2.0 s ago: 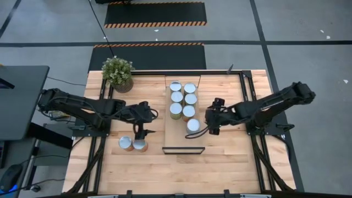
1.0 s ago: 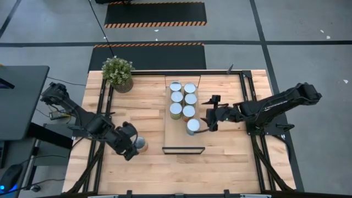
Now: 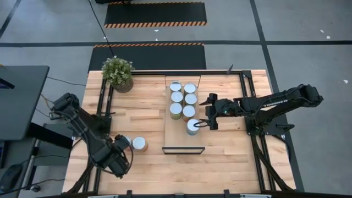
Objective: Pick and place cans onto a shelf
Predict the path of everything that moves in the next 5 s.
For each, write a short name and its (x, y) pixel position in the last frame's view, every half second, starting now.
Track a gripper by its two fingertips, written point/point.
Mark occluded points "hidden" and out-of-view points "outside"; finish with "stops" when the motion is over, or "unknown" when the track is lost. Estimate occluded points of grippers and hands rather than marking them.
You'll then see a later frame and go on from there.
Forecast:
orange can with silver lid: (127, 144) (127, 144) (127, 144) hidden hidden hidden (161, 120) (166, 121) (170, 122) (175, 123) (176, 123)
robot's left gripper: (113, 147)/(122, 159) (109, 152)/(118, 163) (110, 150)/(120, 159) (121, 140)/(129, 151) (125, 138)/(132, 147) (123, 123)/(130, 133) (155, 113)/(161, 122) (170, 122)/(177, 131) (173, 122)/(179, 133) (171, 119)/(177, 131) (170, 116)/(177, 129)

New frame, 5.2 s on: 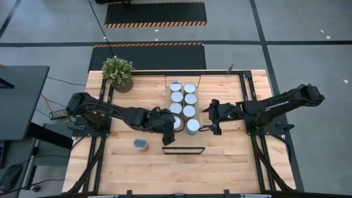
orange can with silver lid: (141, 145) (141, 145) (141, 145) (141, 145) (141, 145) (142, 144) (144, 143) (147, 141) (158, 137) (166, 137) (169, 138)
robot's left gripper: (168, 119)/(175, 132) (155, 131)/(161, 143) (143, 138)/(150, 151) (123, 144)/(133, 156) (124, 146)/(133, 156) (136, 143)/(143, 153) (141, 139)/(148, 149) (145, 137)/(150, 146) (155, 133)/(158, 145) (165, 133)/(167, 144) (166, 133)/(169, 146)

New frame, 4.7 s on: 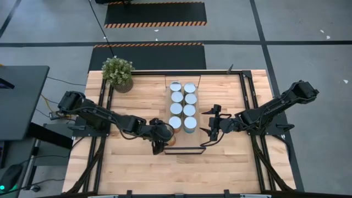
orange can with silver lid: (168, 138) (169, 138) (169, 138) (169, 138) (170, 139) (173, 139) stops
robot's left gripper: (166, 134)/(168, 145) (166, 133)/(168, 146) (166, 133)/(167, 146) (164, 133)/(166, 146) (157, 127)/(160, 140) (162, 126)/(165, 139) (159, 126)/(163, 139) (169, 118)/(170, 134) (169, 115)/(170, 131) (167, 115)/(167, 130) (153, 103)/(156, 116)
robot's right gripper: (200, 128)/(202, 114) (199, 128)/(201, 114) (199, 128)/(201, 114) (199, 128)/(201, 114) (199, 128)/(201, 114) (199, 128)/(201, 114) (201, 127)/(203, 113) (200, 126)/(202, 112) (200, 122)/(202, 108) (202, 118)/(205, 103) (201, 117)/(202, 103)

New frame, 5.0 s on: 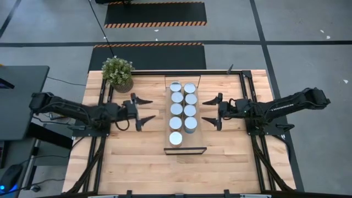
robot's left gripper: (153, 103)/(156, 116) (138, 95)/(142, 109) (132, 93)/(137, 106) (130, 95)/(134, 106) (128, 99)/(129, 105) (134, 105)/(134, 109) (137, 109)/(137, 112) stops
robot's right gripper: (201, 117)/(202, 103) (208, 109)/(211, 96) (214, 106)/(218, 94) (217, 103)/(221, 92) stops

